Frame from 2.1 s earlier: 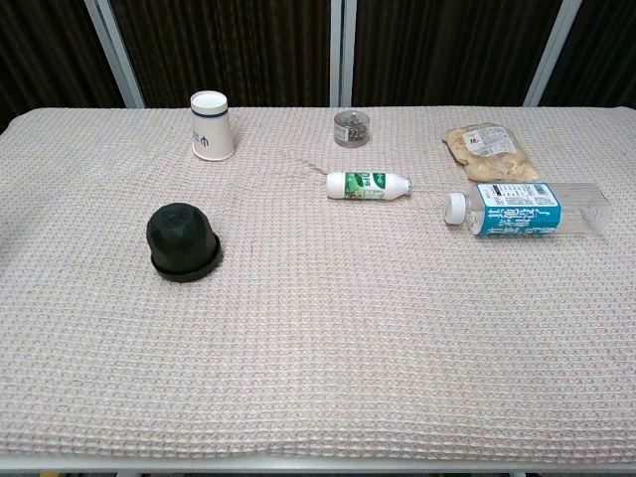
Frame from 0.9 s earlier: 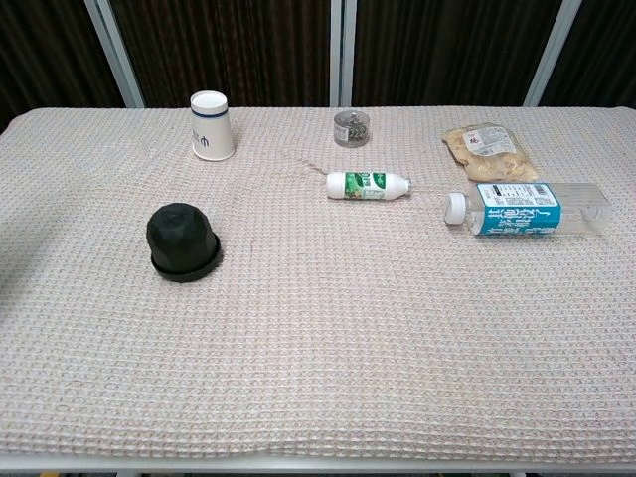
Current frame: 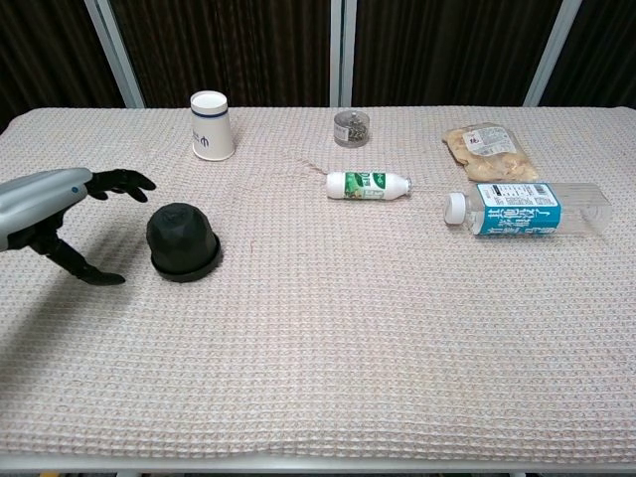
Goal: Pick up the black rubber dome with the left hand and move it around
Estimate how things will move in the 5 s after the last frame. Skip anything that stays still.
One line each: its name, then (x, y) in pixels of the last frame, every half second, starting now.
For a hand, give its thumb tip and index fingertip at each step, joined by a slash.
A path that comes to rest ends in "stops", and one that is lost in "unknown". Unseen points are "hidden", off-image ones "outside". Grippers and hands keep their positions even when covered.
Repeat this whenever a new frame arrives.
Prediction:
black dome cup: (182, 238) (182, 238) (182, 238) (182, 238) (182, 238) (175, 199) (173, 90) (155, 95) hidden (177, 78) (186, 28)
black round dice tray: (186, 253) (186, 253) (186, 253) (186, 253) (186, 253) (181, 214) (178, 111) (160, 116) hidden (181, 99) (190, 44)
left robot hand: (122, 279)/(154, 187) (169, 287)/(201, 198) (180, 288)/(209, 202) (185, 287)/(213, 202) (190, 282)/(216, 204) (186, 244)/(210, 181) (184, 145)/(213, 75) (167, 150)/(192, 81) outside (188, 128)/(213, 66) (197, 73)/(223, 20)

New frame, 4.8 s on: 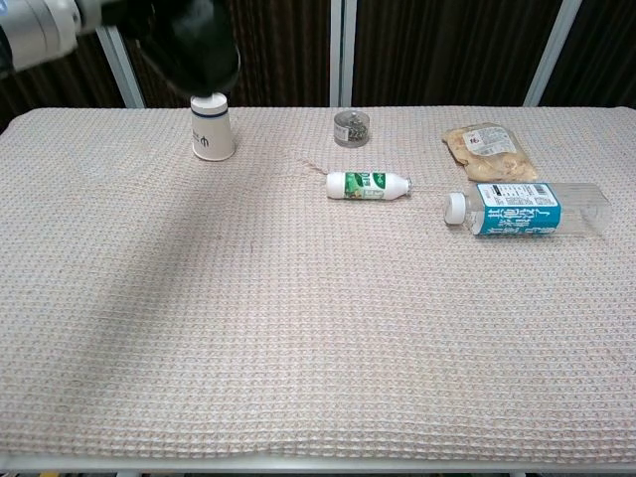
black dome cup: (195, 42) (169, 2) (189, 129) (234, 161) (93, 70) (191, 120) (162, 108) (234, 155) (145, 94) (195, 103) (204, 116)
black round dice tray: (200, 64) (172, 6) (193, 150) (238, 183) (97, 89) (194, 141) (165, 128) (239, 180) (148, 113) (200, 124) (209, 138)
left robot hand: (206, 94)/(233, 30) (181, 30)/(204, 0) (189, 183)/(228, 129) (227, 227)/(286, 158) (103, 116)/(122, 58) (191, 174)/(229, 113) (165, 159)/(199, 102) (228, 222)/(287, 151) (153, 146)/(182, 84) (199, 156)/(235, 97) (205, 172)/(248, 111)

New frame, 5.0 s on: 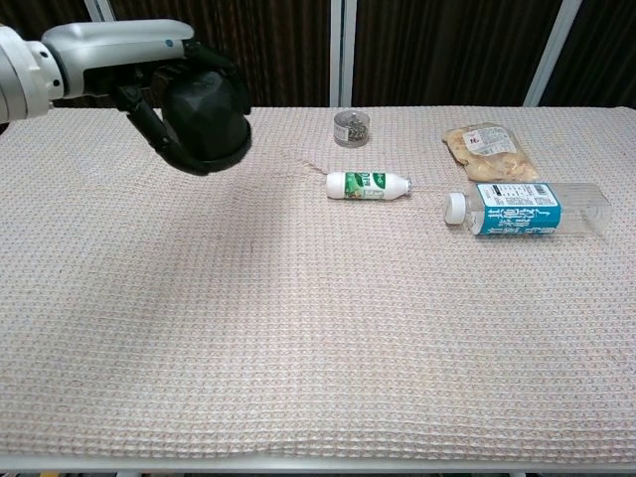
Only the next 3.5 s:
black dome cup: (204, 116) (172, 145) (197, 214) (217, 228) (225, 234) (224, 235) (214, 203) (173, 188)
black round dice tray: (209, 138) (177, 164) (202, 231) (221, 244) (229, 249) stops
left robot hand: (205, 172)/(248, 111) (177, 197)/(212, 139) (203, 263)/(233, 205) (210, 266)/(247, 188) (212, 264)/(251, 180) (214, 259)/(248, 185) (206, 222)/(237, 152) (161, 202)/(191, 132)

